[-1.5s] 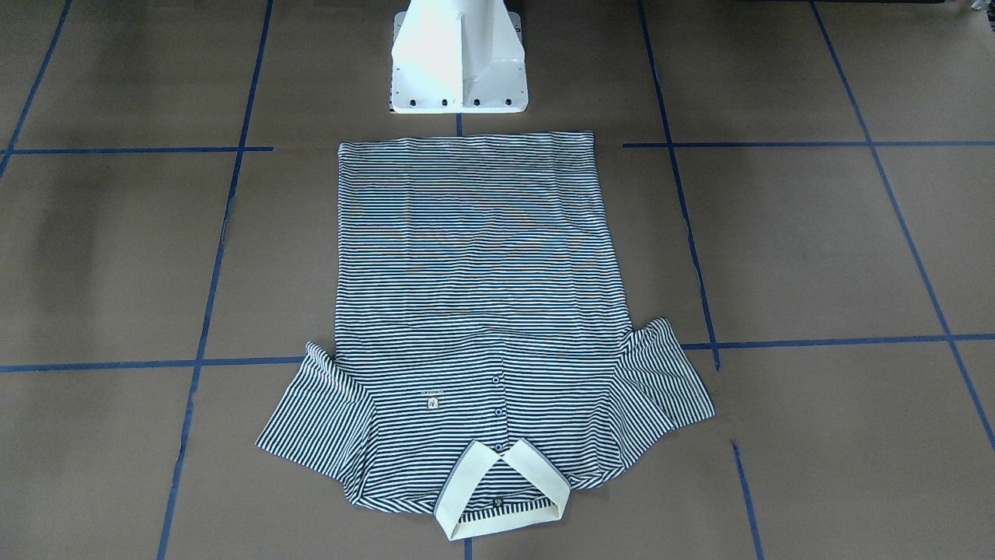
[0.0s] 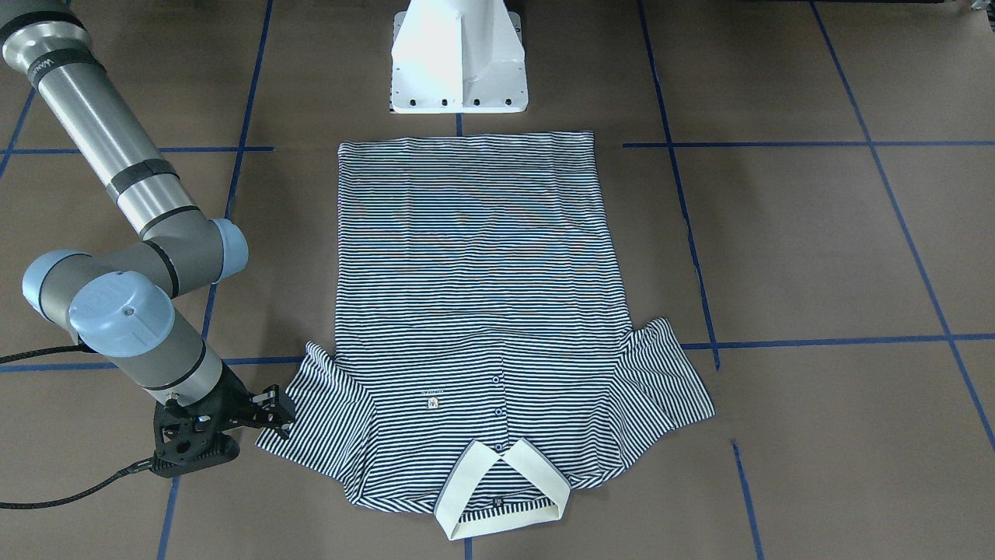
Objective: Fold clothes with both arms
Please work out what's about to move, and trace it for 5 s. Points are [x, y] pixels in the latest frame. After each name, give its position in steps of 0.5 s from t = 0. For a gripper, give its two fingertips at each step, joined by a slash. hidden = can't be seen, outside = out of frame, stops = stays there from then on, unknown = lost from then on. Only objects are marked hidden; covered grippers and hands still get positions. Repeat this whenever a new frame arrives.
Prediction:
robot's right gripper: [285, 434]/[227, 450] [288, 434]/[237, 448] [281, 438]/[257, 445] [279, 441]/[278, 441] [324, 410]/[323, 410] [404, 399]/[403, 399] [452, 422]/[451, 422] [472, 417]/[435, 428] [453, 414]/[390, 433] [434, 404]/[373, 420] [445, 376]/[387, 391]

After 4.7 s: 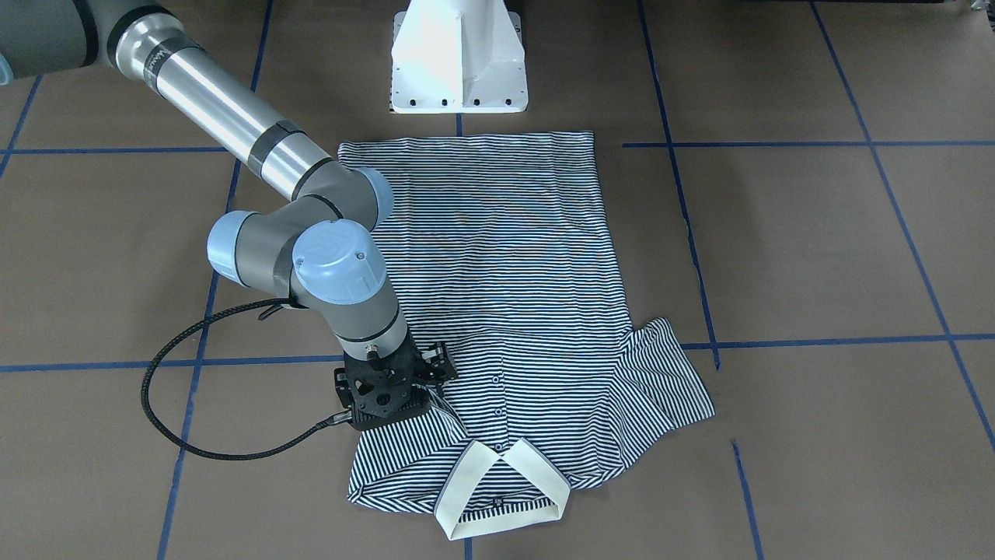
robot's left gripper: outside outside outside outside outside [963, 342]/[900, 331] [809, 361]/[752, 362] [744, 385]/[690, 393] [727, 396]/[675, 404] [722, 400]/[676, 406] [705, 406]/[679, 410]
robot's right gripper: [438, 393]/[378, 409] [446, 367]/[389, 383] [444, 359]/[388, 374] [458, 346]/[403, 360] [481, 323]/[426, 337] [460, 315]/[400, 325] [315, 319]/[245, 327] [230, 307]/[157, 322] stops

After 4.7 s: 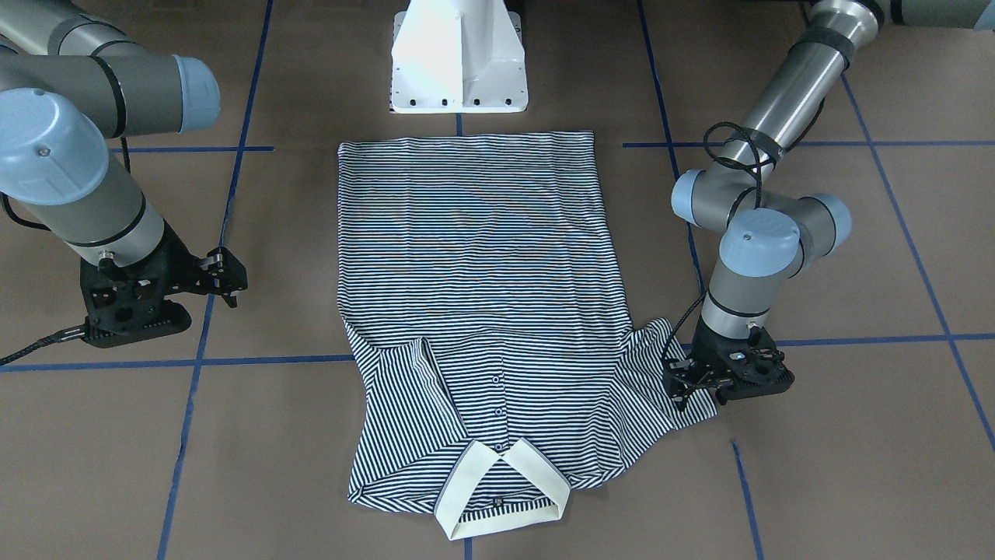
robot's left gripper: [716, 402]/[679, 408] [693, 409]/[685, 410] [671, 408]/[669, 408] [602, 391]/[601, 392] [559, 399]/[551, 403] [588, 392]/[541, 410] [629, 377]/[577, 390] [626, 369]/[575, 382] [626, 366]/[576, 380] [624, 365]/[574, 378] [610, 356]/[561, 368]

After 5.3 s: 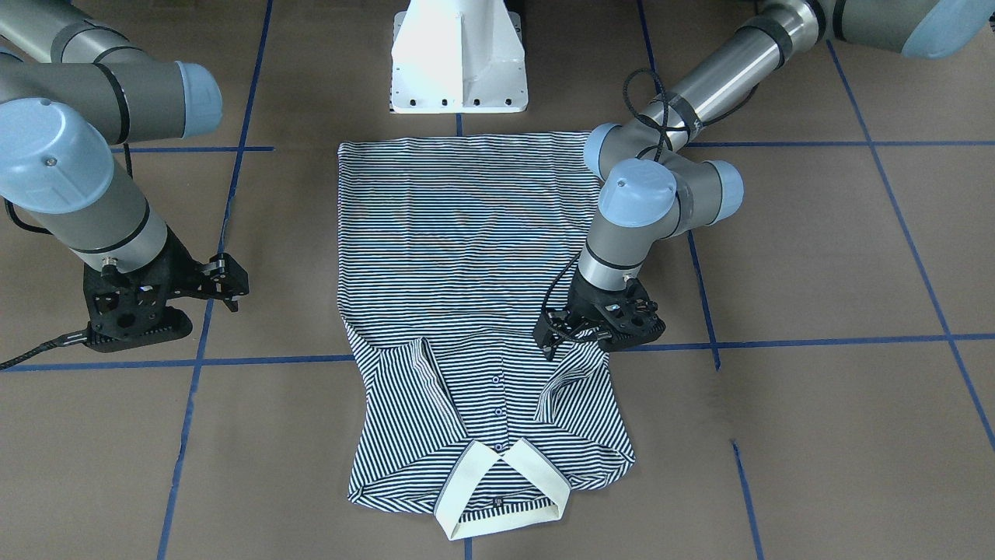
robot's left gripper: [597, 345]/[548, 357] [573, 325]/[525, 337] [557, 311]/[509, 321] [587, 323]/[537, 335] [623, 361]/[573, 375] [616, 372]/[567, 385] [605, 370]/[554, 382] [586, 359]/[535, 370] [570, 363]/[517, 372] [579, 390]/[526, 399] [585, 407]/[532, 417]

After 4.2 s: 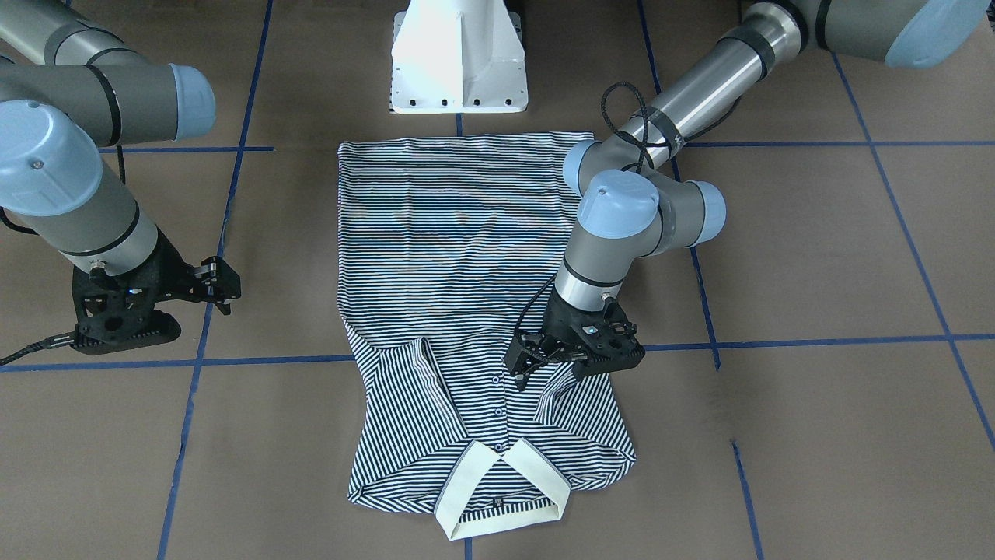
robot's left gripper: [572, 377]/[519, 386] [584, 397]/[531, 407] [585, 411]/[532, 421] [581, 409]/[528, 417] [575, 401]/[522, 408] [563, 390]/[510, 397] [545, 374]/[492, 382] [520, 363]/[468, 371] [522, 320]/[468, 328] [575, 266]/[521, 270] [604, 240]/[551, 241]
robot's right gripper: [225, 308]/[151, 321] [225, 308]/[152, 321] [224, 308]/[150, 321] [222, 309]/[148, 322] [220, 310]/[146, 322] [218, 311]/[144, 323] [217, 312]/[142, 324] [213, 313]/[138, 325] [219, 292]/[147, 301] [274, 235]/[215, 239] [337, 186]/[289, 186]

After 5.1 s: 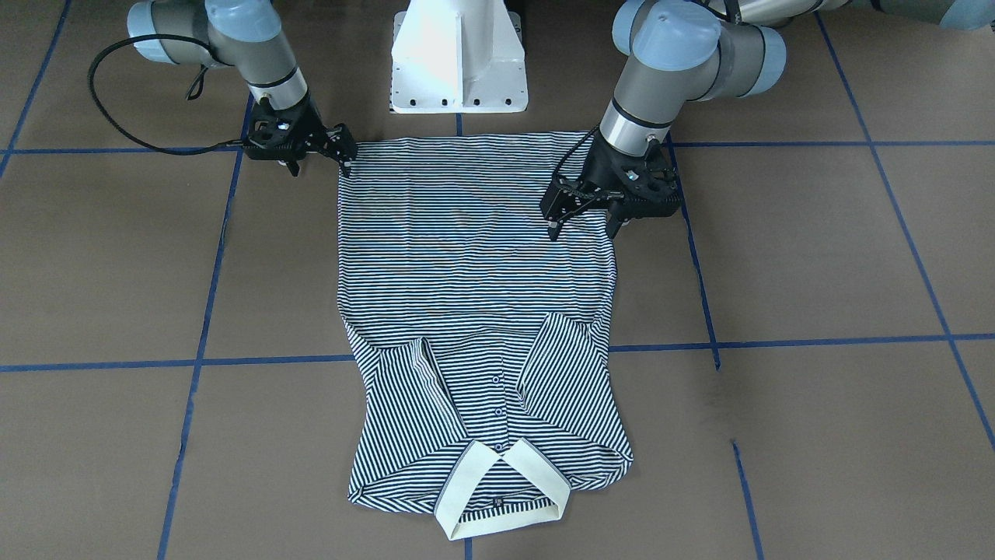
robot's left gripper: [605, 237]/[552, 238] [603, 231]/[550, 230] [603, 231]/[549, 230] [600, 230]/[547, 229] [599, 230]/[546, 230] [598, 231]/[545, 231] [595, 229]/[542, 229] [593, 229]/[541, 229] [599, 220]/[550, 223] [594, 160]/[553, 171] [589, 130]/[552, 147]
robot's right gripper: [346, 175]/[299, 174] [357, 150]/[311, 147] [361, 146]/[315, 144] [359, 149]/[316, 146] [362, 152]/[321, 149] [360, 154]/[322, 152] [355, 155]/[331, 153] [347, 157]/[346, 157] [350, 159]/[349, 159] [354, 152]/[353, 152] [355, 151]/[353, 151]

